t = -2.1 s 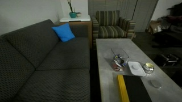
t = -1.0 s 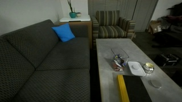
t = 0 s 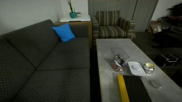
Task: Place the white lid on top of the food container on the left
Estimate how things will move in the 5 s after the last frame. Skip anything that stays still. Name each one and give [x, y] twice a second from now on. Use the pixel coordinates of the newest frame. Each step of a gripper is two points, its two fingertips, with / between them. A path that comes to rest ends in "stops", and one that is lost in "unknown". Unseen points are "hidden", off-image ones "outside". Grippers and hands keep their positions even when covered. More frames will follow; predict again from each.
gripper: outside outside outside outside outside [174, 6]/[165, 4] [175, 3]/[166, 1] [170, 3]/[159, 4] [155, 28]/[146, 32] [150, 41]/[141, 45] [148, 40]/[140, 44]

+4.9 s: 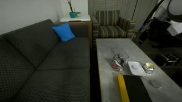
gripper: [149, 40]/[140, 44] [148, 44]/[139, 47] [144, 52]/[136, 54] [141, 61]/[133, 63] [143, 65]/[135, 68] [143, 65]/[134, 68] [142, 65]/[134, 68] [142, 65]/[133, 68] [142, 66]/[134, 69] [141, 66]/[134, 69] [144, 67]/[135, 70]

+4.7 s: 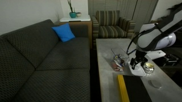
gripper: [142, 66]/[134, 69] [145, 68]/[136, 71] [146, 70]/[137, 72] [141, 66]/[132, 68] [142, 66]/[132, 67] [143, 70]/[133, 71] [144, 70]/[134, 70] [143, 67]/[132, 67] [141, 67]/[133, 67] [140, 67]/[134, 67] [139, 65]/[133, 65]

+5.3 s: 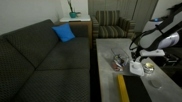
gripper: [140, 61]/[134, 61] [139, 59]/[132, 60] [142, 64]/[131, 64] [145, 69]/[134, 69] [144, 69]/[134, 69] [144, 69]/[133, 68] [142, 65]/[132, 64] [140, 65]/[130, 63] [141, 67]/[130, 65] [143, 68]/[132, 66] [142, 68]/[133, 67]

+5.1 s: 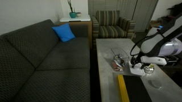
white rectangular lid: [136, 68] [137, 68] [137, 65] [136, 60] [136, 54] [140, 46] [135, 40] [124, 41] [120, 47] stops
gripper: [141, 68]/[133, 67] [140, 69]/[134, 68] [140, 66]/[134, 65] [140, 61]/[134, 61] [139, 54]/[133, 55] [142, 46]/[137, 47] [140, 38]/[134, 39] [126, 41]/[121, 42] [123, 47]/[118, 47] [122, 48]/[117, 48] [124, 49]/[119, 49]

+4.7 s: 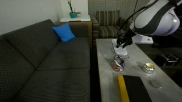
white rectangular lid: [119, 47] [121, 49] [122, 51] [123, 53] [123, 54] stops
gripper: [122, 47]/[117, 47] [125, 50]/[119, 50] [125, 50]/[119, 51] [127, 53]/[122, 54] [127, 53]/[121, 54] [130, 52]/[122, 55] [130, 49]/[122, 52] [130, 49]/[123, 52] [122, 50]/[120, 50] [122, 50]/[122, 50] [121, 52]/[121, 52]

